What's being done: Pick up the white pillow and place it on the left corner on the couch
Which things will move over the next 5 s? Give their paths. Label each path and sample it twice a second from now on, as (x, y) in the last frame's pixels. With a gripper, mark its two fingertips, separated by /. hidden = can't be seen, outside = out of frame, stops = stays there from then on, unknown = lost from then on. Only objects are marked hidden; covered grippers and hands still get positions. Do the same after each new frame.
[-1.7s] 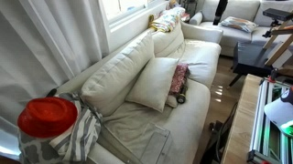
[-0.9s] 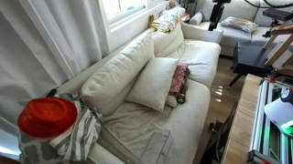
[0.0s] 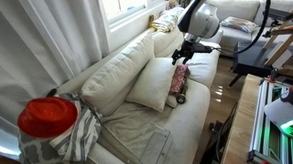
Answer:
gripper: (183, 64)/(174, 65) (179, 67)/(170, 68) (180, 73)/(170, 73) (179, 81)/(170, 80) (176, 82)/(167, 80) (173, 82)/(165, 80) (171, 83)/(163, 81) (167, 82)/(164, 81) (163, 77)/(162, 77) (159, 74)/(158, 73) (157, 69)/(154, 68)

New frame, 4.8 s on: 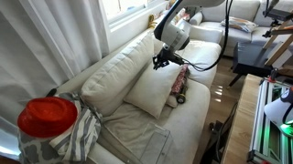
white pillow: (153, 87) (153, 87) (153, 87) (153, 87) (153, 87) (152, 87) (151, 86) (149, 86) (145, 90) (140, 99) (138, 108)
gripper: (156, 70)/(154, 69) (168, 71)/(161, 70) (177, 80)/(168, 80) (175, 86)/(167, 85) (175, 88)/(167, 86) (170, 88)/(165, 87) (167, 85)/(166, 85) (164, 80)/(164, 80) (157, 81)/(157, 81) (149, 85)/(149, 85) (145, 92)/(145, 92)

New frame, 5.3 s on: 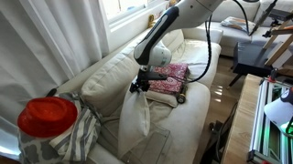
white pillow: (134, 114) (133, 115) (131, 115) (128, 116) (126, 116) (122, 118) (118, 119) stops
gripper: (139, 96)/(139, 96) (134, 97)/(134, 97) (140, 89)/(140, 89) (136, 97)/(136, 97) (124, 101)/(121, 102) (115, 102)/(106, 105) (111, 104)/(100, 105) (106, 103)/(95, 104) (116, 98)/(105, 100) (125, 90)/(114, 92) (141, 80)/(132, 82)

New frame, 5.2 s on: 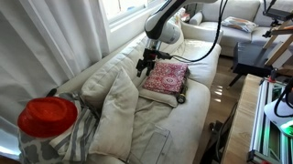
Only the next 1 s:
gripper: (147, 76)/(139, 77) (157, 62)/(151, 61) (164, 55)/(160, 52)

